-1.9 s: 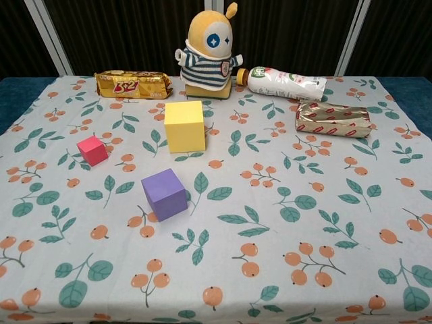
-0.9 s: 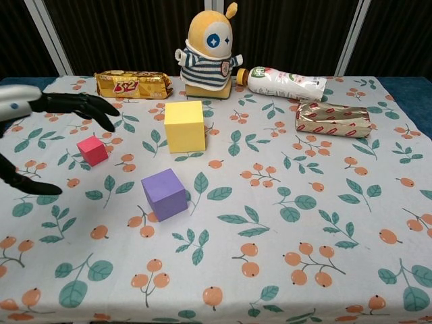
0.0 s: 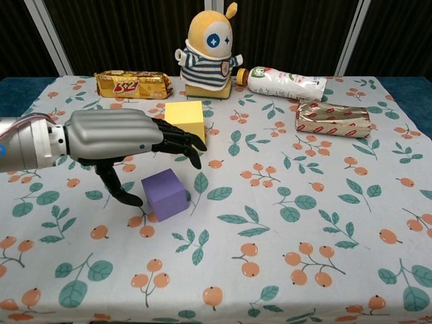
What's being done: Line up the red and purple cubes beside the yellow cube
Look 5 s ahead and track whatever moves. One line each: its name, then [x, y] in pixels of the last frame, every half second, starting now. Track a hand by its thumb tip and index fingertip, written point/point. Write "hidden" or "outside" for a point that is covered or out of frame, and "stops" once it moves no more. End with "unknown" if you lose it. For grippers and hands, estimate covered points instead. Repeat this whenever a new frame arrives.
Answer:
purple cube: [165, 194] [167, 194] [144, 172] [120, 135] [128, 123] [143, 128] [145, 130] [146, 131] [148, 131] [155, 130] [156, 131]
robot hand: [140, 203]/[199, 167] [150, 206]/[196, 181] [133, 184]/[163, 160] [115, 145]/[131, 118] [127, 131]/[136, 104] [143, 135]/[150, 110] [132, 134]/[145, 100] [118, 131]/[137, 86] [121, 129]/[139, 83] [138, 130]/[158, 84] [138, 130]/[157, 82]

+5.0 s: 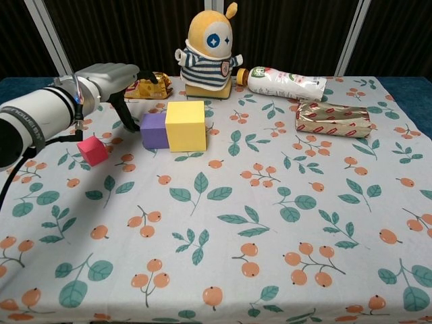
red cube: [92, 151] [92, 151] [92, 151] [92, 151] [92, 151] [95, 139] [109, 127] [123, 129] [126, 131] stops
robot hand: [138, 130]/[157, 82] [118, 130]/[134, 87] [80, 157]/[102, 124] [86, 164]/[107, 139] [85, 162]/[103, 142] [88, 147]/[100, 126] [104, 134]/[110, 114] [120, 135]/[123, 115] [123, 137]/[126, 118] [121, 137]/[128, 111] [116, 138]/[127, 102]

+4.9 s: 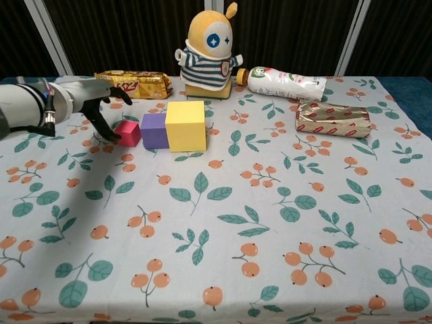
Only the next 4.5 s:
red cube: [128, 134] [128, 134] [128, 134] [133, 134] [134, 133] [132, 134] [139, 133] stops
robot hand: [119, 137]/[130, 104] [103, 141]/[113, 97] [113, 134]/[124, 90] [121, 136]/[130, 92] [122, 136]/[132, 91] [121, 135]/[132, 91] [128, 134]/[140, 90] [121, 129]/[132, 84] [107, 123]/[116, 74] outside

